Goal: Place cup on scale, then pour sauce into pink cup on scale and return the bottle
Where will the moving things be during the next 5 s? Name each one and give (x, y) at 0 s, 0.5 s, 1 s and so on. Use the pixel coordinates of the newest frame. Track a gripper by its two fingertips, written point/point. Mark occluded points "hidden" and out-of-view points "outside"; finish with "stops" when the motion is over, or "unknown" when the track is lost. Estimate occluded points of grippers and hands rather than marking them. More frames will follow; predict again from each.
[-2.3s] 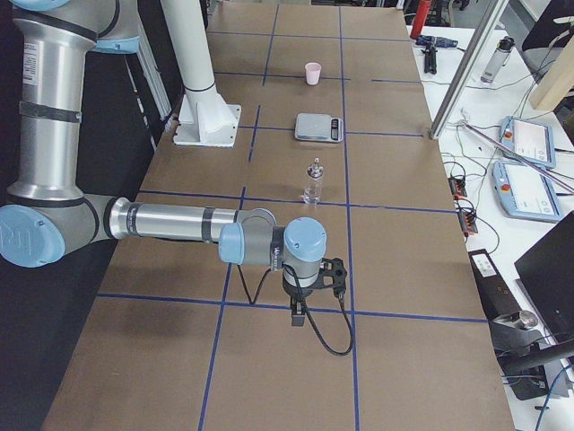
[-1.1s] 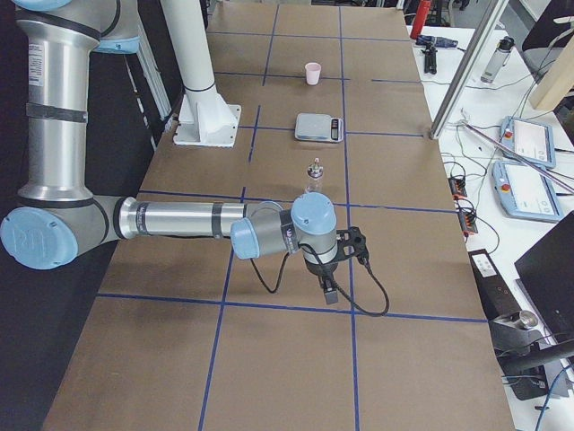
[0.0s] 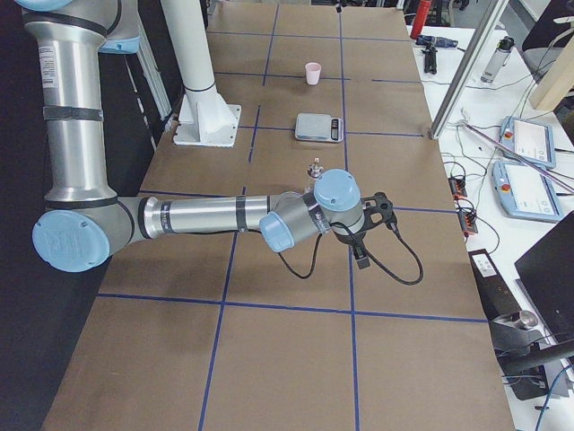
pink cup: (313, 74) (313, 74) (313, 74) (313, 74) (315, 78) (319, 85) (323, 93) (321, 105) (320, 112) stops
left gripper: (339, 13)/(339, 9) (323, 47)/(323, 43) (317, 58)/(317, 53) (313, 64)/(313, 60) (314, 70)/(314, 67) (318, 77)/(318, 73) (323, 84)/(323, 80) (321, 96)/(321, 92) (320, 103)/(320, 100) (320, 107)/(320, 102) (321, 102)/(321, 97)

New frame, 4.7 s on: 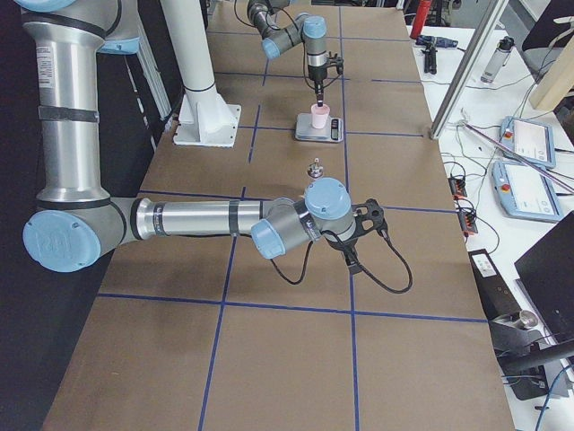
left gripper: (320, 108)/(320, 103) (321, 98)/(321, 94) (322, 89)/(323, 84) (322, 81)/(325, 72) (324, 71)/(328, 60) (327, 60)/(333, 48) outside outside outside outside outside
right gripper: (355, 273)/(352, 261) (356, 271)/(353, 260) (356, 270)/(354, 258) (357, 270)/(354, 258) (357, 268)/(355, 257) (358, 267)/(355, 255) (350, 249)/(349, 237) (342, 230)/(342, 216) (327, 204)/(329, 190) (307, 173)/(313, 161) (305, 165)/(311, 151)

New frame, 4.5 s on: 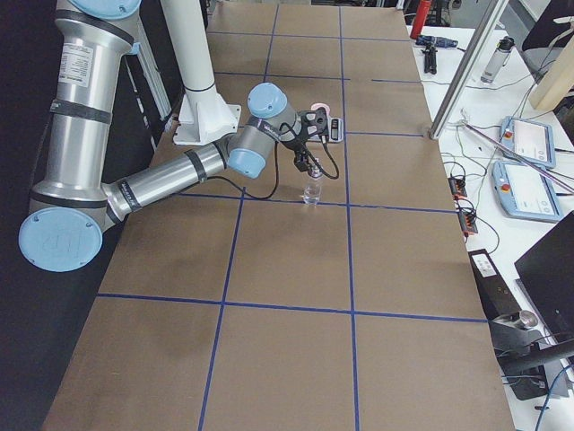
right gripper: (305, 171)/(311, 159) (305, 164)/(311, 151) (305, 157)/(311, 142) (305, 152)/(310, 135) (304, 152)/(309, 133) (304, 152)/(309, 131) (304, 152)/(307, 131) (304, 155)/(306, 135) (303, 160)/(304, 139) (303, 167)/(303, 145) (301, 181)/(301, 159)

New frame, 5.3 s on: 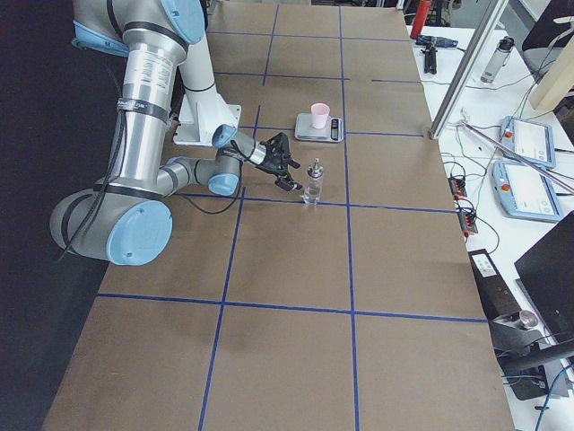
clear glass sauce bottle: (313, 183) (313, 183) (313, 183) (313, 183) (313, 183) (313, 183) (313, 183) (313, 182) (314, 179) (315, 174) (314, 164)
right gripper: (300, 188)/(300, 166) (300, 199)/(299, 176) (302, 200)/(301, 178) (305, 200)/(304, 179) (308, 200)/(307, 180) (311, 199)/(310, 180) (315, 199)/(312, 180) (318, 197)/(315, 180) (320, 193)/(317, 178) (321, 188)/(319, 175) (322, 177)/(320, 166)

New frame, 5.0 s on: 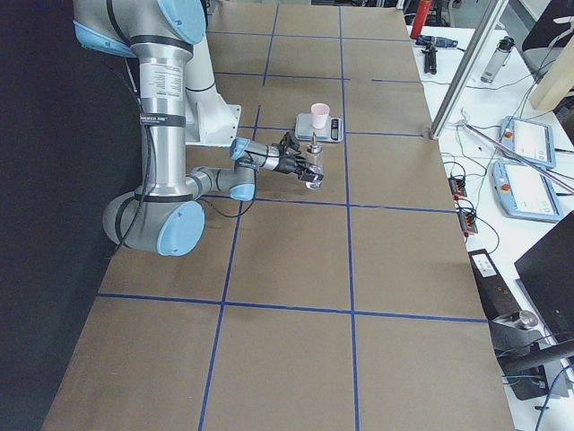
clear glass sauce bottle: (314, 164) (316, 156) (319, 147) (322, 138) (324, 133) (326, 129) (324, 126) (322, 123) (324, 121) stops
right gripper: (322, 178)/(320, 166) (325, 169)/(323, 157) (328, 159)/(326, 148) (331, 150)/(329, 139) (334, 143)/(330, 133) (335, 137)/(330, 129) (334, 132)/(324, 131) (333, 126)/(318, 133) (334, 121)/(320, 131) (336, 117)/(323, 128) (338, 114)/(324, 128)

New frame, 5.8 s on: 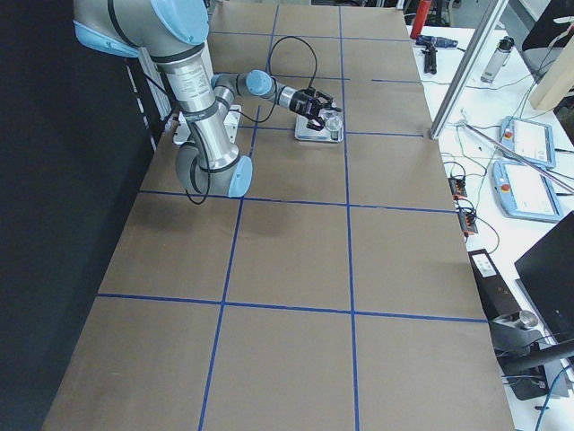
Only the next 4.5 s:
clear glass sauce bottle: (330, 118) (330, 118) (331, 119) (330, 119) (329, 119) (328, 119) (325, 115) (321, 110) (316, 107) (312, 125)
right gripper: (341, 110)/(326, 127) (341, 110)/(326, 127) (341, 110)/(326, 128) (340, 111)/(326, 129) (339, 112)/(325, 129) (338, 113)/(325, 129) (334, 115)/(324, 123) (330, 116)/(323, 115) (325, 119)/(322, 109) (321, 138)/(319, 127)

